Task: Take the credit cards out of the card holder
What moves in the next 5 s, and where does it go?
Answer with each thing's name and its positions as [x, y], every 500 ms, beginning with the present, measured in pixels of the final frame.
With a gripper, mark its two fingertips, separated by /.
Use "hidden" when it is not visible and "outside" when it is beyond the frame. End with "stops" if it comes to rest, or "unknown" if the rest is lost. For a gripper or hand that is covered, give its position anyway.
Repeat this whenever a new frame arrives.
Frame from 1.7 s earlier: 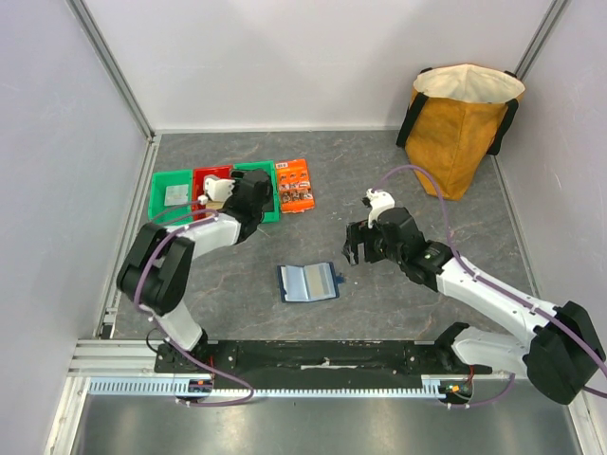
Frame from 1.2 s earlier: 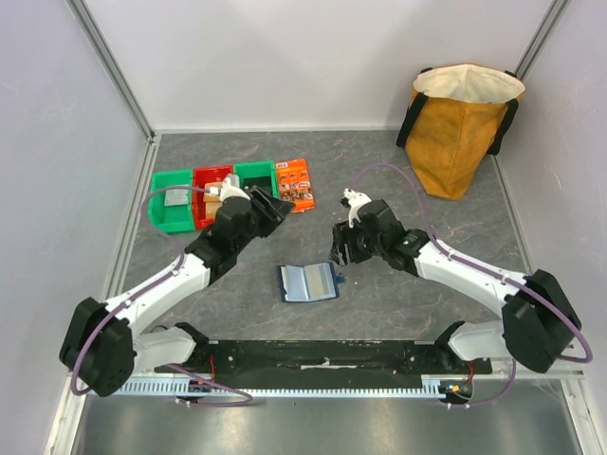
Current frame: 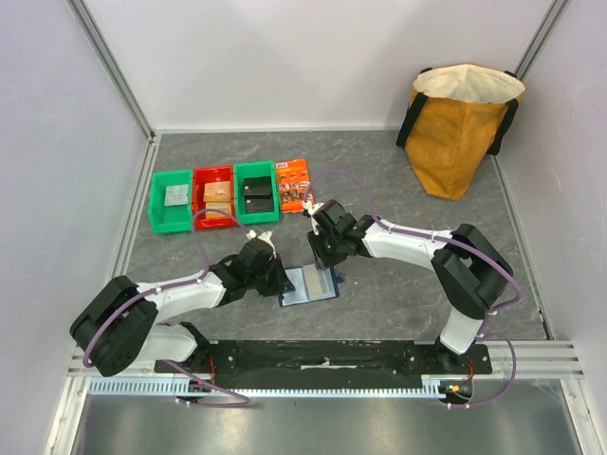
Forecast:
robot's left gripper: [292, 288]/[293, 288] [295, 287]/[295, 287] [295, 287]/[296, 287] [296, 287]/[297, 287] [291, 288]/[292, 288] [276, 285]/[286, 284] [276, 286]/[283, 285] [281, 287]/[282, 287] [284, 287]/[285, 287] [279, 290]/[286, 288] [274, 291]/[291, 288]
robot's right gripper: [318, 266]/[324, 263] [316, 263]/[323, 259] [316, 267]/[322, 263] [313, 270]/[316, 269] [307, 277]/[309, 276] [312, 269]/[321, 263] [313, 268]/[323, 262] [316, 269]/[320, 265] [307, 275]/[310, 274] [289, 277]/[301, 270] [313, 268]/[326, 259]

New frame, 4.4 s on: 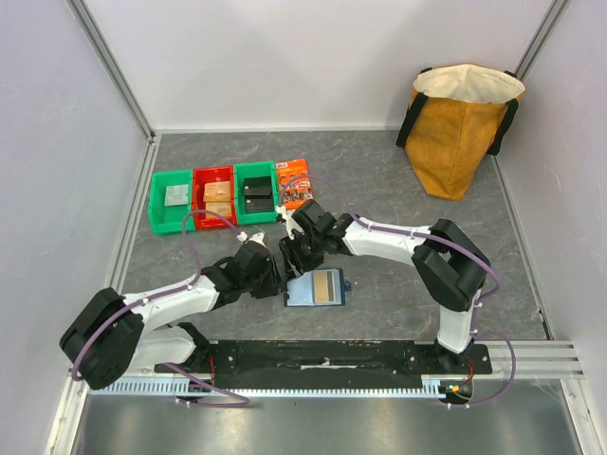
gold credit card: [325, 286] [325, 286] [325, 286] [325, 287] [324, 288] [320, 290] [310, 291] [304, 291] stops
robot's left gripper: [281, 289]/[286, 288] [275, 290]/[291, 287] [284, 289]/[293, 287] [287, 289]/[290, 288] [287, 290]/[290, 289] [287, 290]/[290, 290] [288, 290]/[291, 290] [281, 287]/[288, 285] [294, 284]/[295, 283] [294, 289]/[294, 289] [295, 289]/[295, 289]
robot's right gripper: [287, 278]/[298, 272] [309, 266]/[323, 257] [318, 272]/[332, 263] [321, 276]/[334, 268] [322, 277]/[331, 271] [322, 277]/[329, 273] [303, 275]/[308, 273] [298, 277]/[305, 273] [319, 283]/[324, 282] [314, 285]/[317, 285] [315, 288]/[316, 287]

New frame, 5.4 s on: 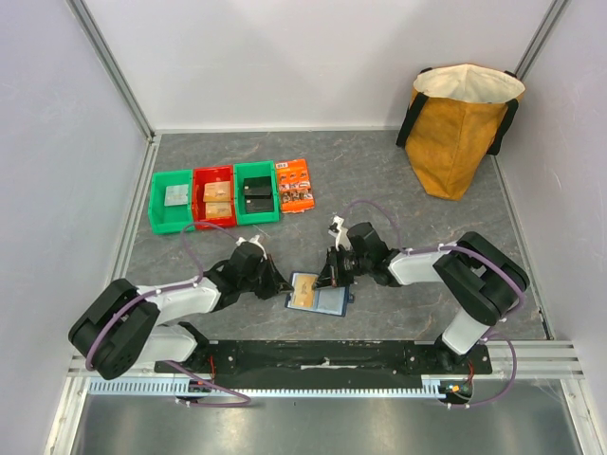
robot's left gripper: [292, 288]/[292, 288] [283, 280]/[283, 279] [283, 282]/[283, 282] [283, 279]/[283, 279] [283, 279]/[283, 279] [283, 279]/[283, 279] [283, 279]/[283, 279] [283, 283]/[283, 282] [289, 288]/[289, 288] stops
robot's right gripper: [314, 287]/[314, 287] [301, 280]/[301, 280] [303, 281]/[303, 281] [309, 276]/[309, 276] [306, 276]/[308, 276] [304, 280]/[305, 280] [306, 280]/[306, 280] stops

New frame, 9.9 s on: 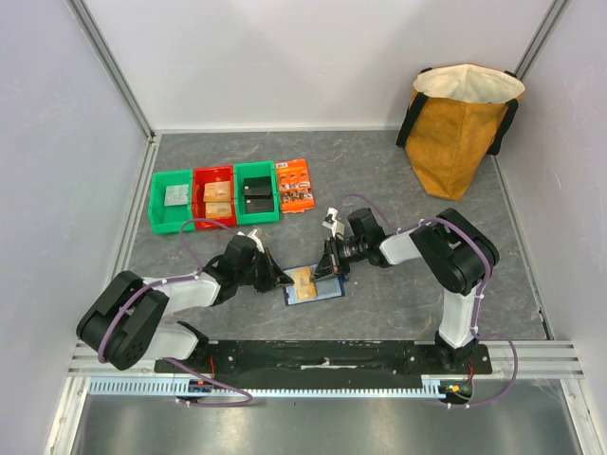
gold credit card: [304, 283] [307, 283] [306, 283] [318, 275] [320, 254] [317, 229] [313, 221] [310, 220] [309, 228] [309, 245] [307, 251]
robot's left gripper: [292, 282]/[292, 282] [292, 282]/[292, 282] [292, 282]/[292, 282] [291, 282]/[291, 282] [277, 270]/[291, 264] [283, 241]/[295, 240] [298, 238]/[308, 238] [303, 227]/[303, 227] [293, 229]/[293, 229] [298, 250]/[298, 250] [297, 257]/[297, 257]
robot's right gripper: [312, 280]/[312, 280] [316, 279]/[316, 279] [310, 276]/[313, 277] [322, 271]/[322, 271] [334, 248]/[334, 248] [327, 223]/[327, 223] [322, 219]/[322, 219] [320, 222]/[320, 222] [325, 221]/[335, 212] [326, 241]/[328, 227] [318, 249]/[318, 249]

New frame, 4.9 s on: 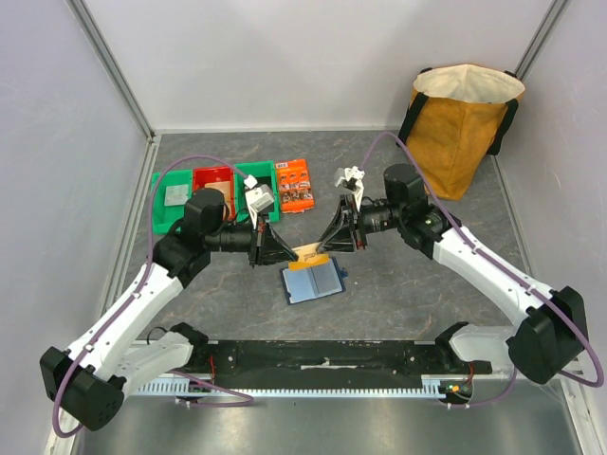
gold credit card: [308, 256] [305, 239] [299, 229] [291, 226] [291, 225] [271, 214] [232, 199] [221, 191] stops
robot's left gripper: [298, 256]/[298, 256] [280, 233]/[292, 249] [282, 235]/[292, 238] [294, 230]/[297, 231] [288, 231]/[288, 231] [276, 220]/[276, 220] [222, 209]/[222, 209] [214, 180]/[214, 180] [216, 182]/[216, 182] [218, 187]/[219, 174] [219, 192]/[223, 176]
robot's right gripper: [318, 248]/[317, 245] [317, 239]/[317, 239] [309, 228]/[309, 228] [304, 228]/[304, 228] [305, 229]/[305, 229] [308, 231]/[320, 230] [332, 231]/[355, 229] [339, 231]/[364, 227] stops

